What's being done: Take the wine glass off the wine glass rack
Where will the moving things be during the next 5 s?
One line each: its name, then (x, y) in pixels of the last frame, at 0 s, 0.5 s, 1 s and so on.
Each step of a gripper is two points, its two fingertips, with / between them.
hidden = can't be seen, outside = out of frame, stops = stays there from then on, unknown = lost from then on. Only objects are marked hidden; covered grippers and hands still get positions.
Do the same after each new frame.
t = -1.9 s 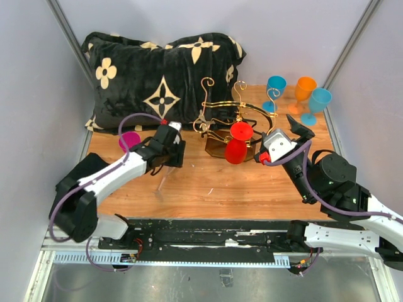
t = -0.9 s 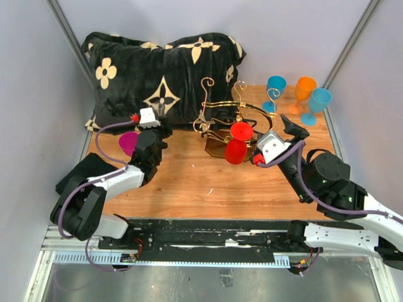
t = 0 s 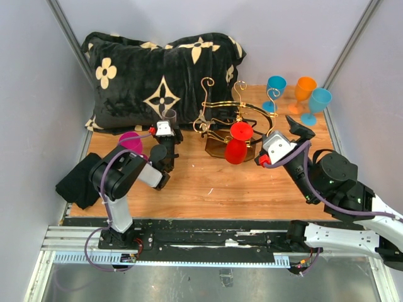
red wine glass: (238, 143) (238, 143) (238, 143) (238, 143) (238, 143) (237, 143) (240, 141) (244, 139) (239, 140) (244, 128) (254, 127)
robot's left gripper: (164, 122)/(177, 122) (161, 128)/(182, 126) (162, 124)/(185, 124) (148, 112)/(172, 106) (142, 95)/(164, 89) (143, 95)/(164, 91) (140, 98)/(162, 94) (138, 99)/(159, 96) (136, 101)/(158, 98) (136, 103)/(158, 100) (137, 105)/(159, 102)
robot's right gripper: (263, 133)/(284, 115) (264, 134)/(286, 116) (260, 139)/(283, 125) (262, 140)/(282, 133) (257, 127)/(268, 127) (247, 128)/(255, 129) (248, 125)/(248, 125) (248, 124)/(249, 124) (243, 126)/(243, 126) (247, 114)/(247, 114) (260, 115)/(260, 115)

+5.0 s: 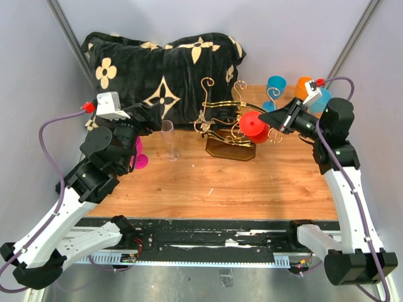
red wine glass: (254, 127) (248, 128) (231, 130) (211, 127) (197, 133) (179, 144) (179, 166) (173, 160) (174, 162) (177, 162) (177, 164)
robot's left gripper: (136, 106)/(159, 103) (148, 101)/(173, 99) (180, 111)/(200, 112) (185, 114)/(205, 116) (190, 115)/(210, 118) (173, 124)/(187, 127) (175, 152)/(190, 159) (163, 147)/(180, 149) (166, 150)/(184, 153) (167, 150)/(188, 153) (169, 152)/(191, 155)
robot's right gripper: (260, 116)/(260, 116) (257, 146)/(257, 145) (228, 162)/(229, 162) (207, 159)/(207, 159) (196, 166)/(196, 166) (212, 167)/(217, 148) (224, 150)/(235, 132) (233, 144)/(247, 127) (241, 140)/(257, 125) stops

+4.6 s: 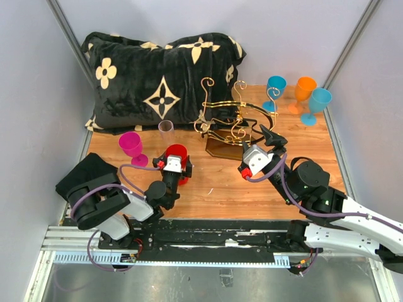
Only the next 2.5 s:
robot's left gripper: (168, 151)/(189, 155) (169, 152)/(191, 155) (162, 151)/(186, 153) (133, 134)/(158, 129) (135, 110)/(163, 106) unknown
robot's right gripper: (243, 140)/(259, 124) (246, 140)/(261, 125) (245, 140)/(264, 123) (259, 123)/(287, 114) (264, 123)/(290, 121) unknown

